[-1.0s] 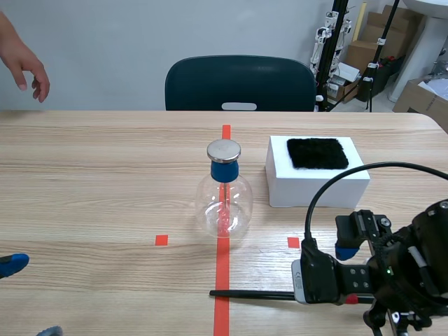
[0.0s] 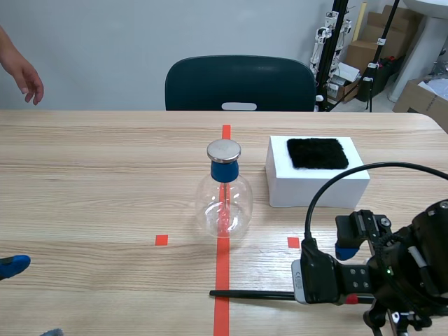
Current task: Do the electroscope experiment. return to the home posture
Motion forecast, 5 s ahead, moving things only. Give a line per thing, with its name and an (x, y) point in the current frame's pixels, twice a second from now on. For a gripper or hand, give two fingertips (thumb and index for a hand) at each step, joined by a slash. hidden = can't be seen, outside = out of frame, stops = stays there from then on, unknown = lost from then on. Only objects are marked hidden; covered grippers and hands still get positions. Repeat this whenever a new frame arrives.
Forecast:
left gripper: (29, 260)/(60, 331) outside (0, 220)/(3, 288) (0, 207)/(31, 291) (0, 215)/(30, 304) (0, 214)/(43, 302) (0, 223)/(43, 313) (0, 234)/(38, 328) (0, 234)/(37, 327) (0, 231)/(38, 323) (0, 216)/(42, 306)
right gripper: (340, 258)/(335, 300) (338, 253)/(335, 299) (337, 213)/(321, 288) (340, 209)/(316, 308) (368, 217)/(320, 308) (367, 184)/(308, 281) (371, 174)/(309, 265) (379, 174)/(314, 253) (376, 188)/(314, 267) (376, 193)/(315, 272) (376, 193)/(315, 272)
human hand: (25, 92)/(36, 104) (31, 98)/(41, 108) (7, 102)/(22, 110) (15, 112)/(35, 110) (14, 110)/(27, 105) (12, 114)/(25, 109) outside outside outside outside outside

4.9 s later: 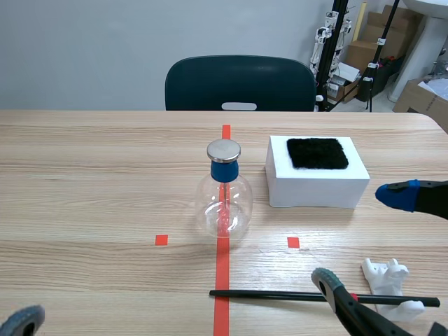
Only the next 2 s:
left gripper: (0, 218)/(41, 309) (0, 205)/(48, 294) (0, 195)/(53, 281) stops

